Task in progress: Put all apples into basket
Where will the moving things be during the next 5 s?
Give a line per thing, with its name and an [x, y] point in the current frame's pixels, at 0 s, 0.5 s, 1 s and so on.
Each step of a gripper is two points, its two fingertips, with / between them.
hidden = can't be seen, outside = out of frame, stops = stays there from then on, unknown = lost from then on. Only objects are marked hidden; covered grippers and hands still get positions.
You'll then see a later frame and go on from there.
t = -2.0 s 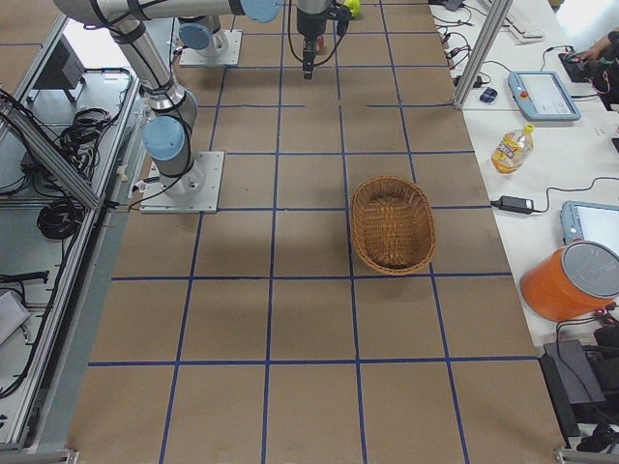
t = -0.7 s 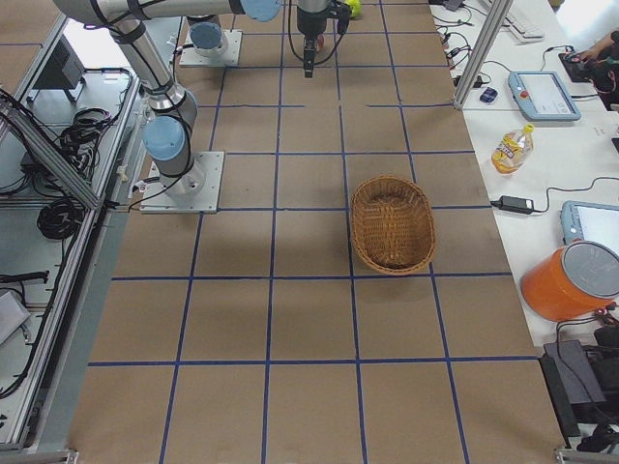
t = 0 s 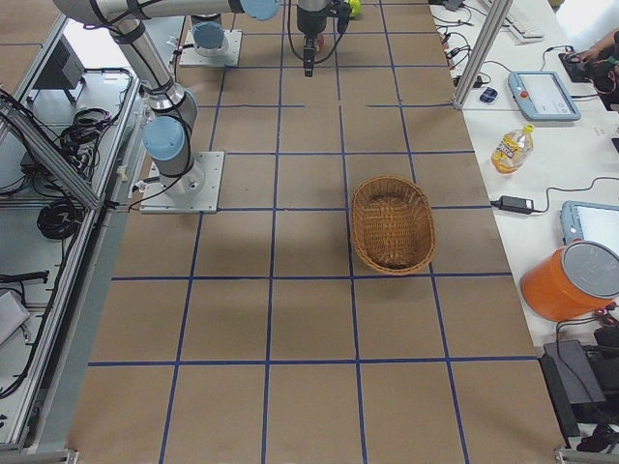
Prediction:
red-yellow apple: [317, 42] [317, 42] [318, 42] [319, 43] [318, 63] [317, 84] [316, 103] stops
robot's left gripper: [315, 24]/[314, 34] [316, 30]/[315, 41] [316, 34]/[316, 42] [319, 38]/[320, 46] [316, 65]/[318, 74] [316, 86]/[317, 95] [321, 84]/[323, 95] [336, 28]/[336, 41] outside/[328, 9] outside/[321, 7] [313, 1]/[315, 10]
robot's right gripper: [312, 56]/[309, 76] [311, 56]/[309, 76] [311, 57]/[308, 77] [311, 57]/[309, 78] [314, 59]/[311, 79] [316, 63]/[314, 83] [314, 74]/[312, 94] [319, 82]/[316, 101] [327, 82]/[325, 100] [320, 83]/[320, 100] [319, 88]/[320, 105]

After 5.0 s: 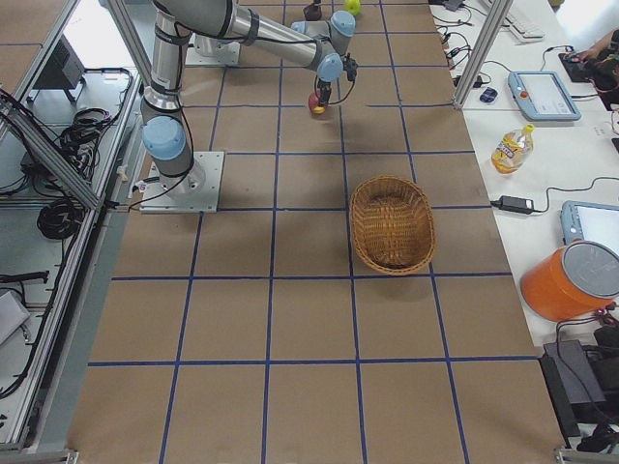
red-yellow apple: [317, 102] [317, 102] [335, 110] [355, 118] [372, 134] [377, 179] [376, 198] [376, 213] stops
dark red apple: [312, 13] [312, 13] [317, 16] [323, 19] [328, 31] [335, 72] [340, 84] [346, 94] [351, 97] [355, 99] [358, 100]
robot's left gripper: [313, 1]/[315, 11] [311, 5]/[314, 14] [311, 9]/[313, 18] [315, 4]/[315, 12] [330, 28]/[330, 36] [335, 68]/[336, 77] [334, 88]/[335, 97] [340, 75]/[339, 85] [346, 31]/[346, 40] outside/[348, 7] outside
robot's right gripper: [319, 88]/[320, 105] [320, 92]/[320, 108] [326, 90]/[326, 102] [355, 91]/[354, 104] [376, 126]/[377, 140] [380, 169]/[383, 185] [386, 198]/[388, 215] [383, 204]/[386, 221] [382, 177]/[385, 200] [377, 101]/[373, 122] [370, 75]/[364, 94]

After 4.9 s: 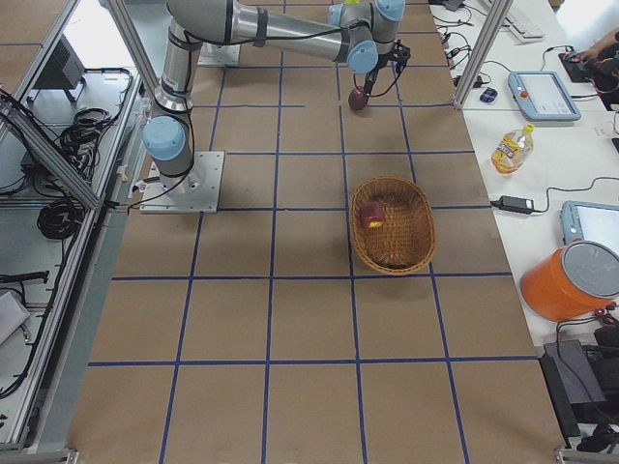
dark red apple: [358, 100] [358, 100] [358, 100] [358, 99] [364, 94] [376, 133] [389, 175] [398, 211] [394, 230] [391, 238] [387, 238]
green apple: hidden hidden hidden [347, 6] [351, 1] [348, 31] [346, 62] [344, 87] [346, 92] stops
robot's left gripper: outside outside [354, 9]/[354, 12] [351, 6]/[351, 9] outside/[354, 4] [356, 15]/[357, 21] [353, 65]/[355, 75] [348, 85]/[351, 96] [349, 85]/[353, 98] [352, 64]/[355, 77] [346, 18]/[347, 32]
robot's right gripper: [372, 77]/[366, 96] [364, 78]/[358, 96] [359, 83]/[353, 100] [358, 90]/[353, 105] [364, 86]/[360, 100] [387, 98]/[383, 114] [390, 153]/[390, 172] [395, 206]/[400, 226] [392, 226]/[398, 246] [383, 226]/[389, 248] [379, 201]/[387, 227]

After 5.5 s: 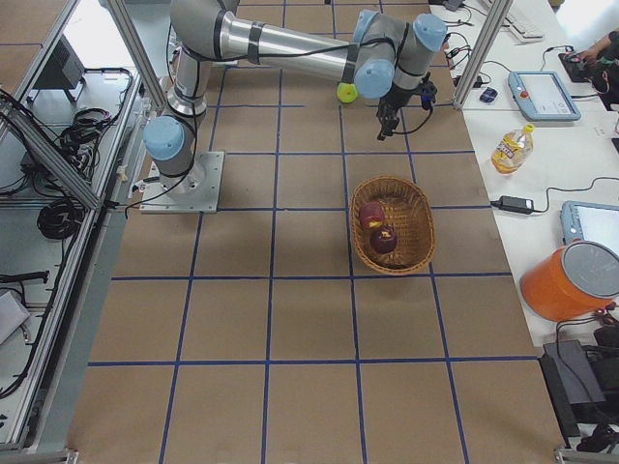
green apple: [347, 92] [347, 92] [347, 92] [349, 91] [356, 90] [363, 88] [370, 117] [378, 152] [384, 183] [384, 198] [385, 192]
robot's left gripper: outside/[327, 4] outside outside outside stops
robot's right gripper: [379, 116]/[379, 138] [366, 76]/[365, 94] [355, 72]/[354, 88] [348, 77]/[347, 92] [345, 86]/[345, 97] [357, 82]/[357, 93] [375, 110]/[378, 124] [381, 154]/[384, 170] [378, 174]/[380, 190] [378, 173]/[380, 194] [370, 129]/[370, 151]

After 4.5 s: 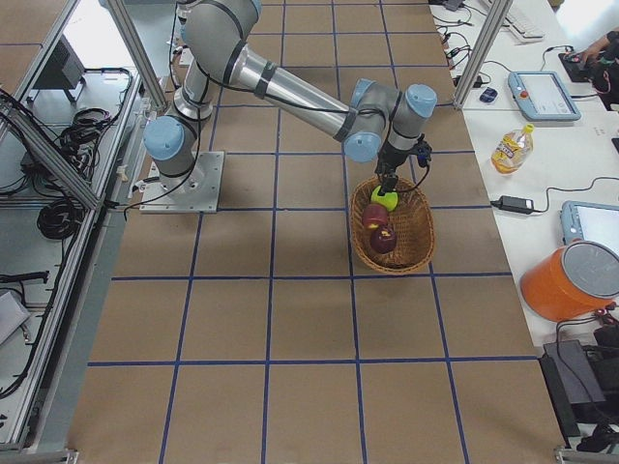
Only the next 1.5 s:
robot's right gripper: [377, 174]/[380, 195] [372, 133]/[372, 155] [351, 80]/[349, 101] [337, 59]/[335, 79]

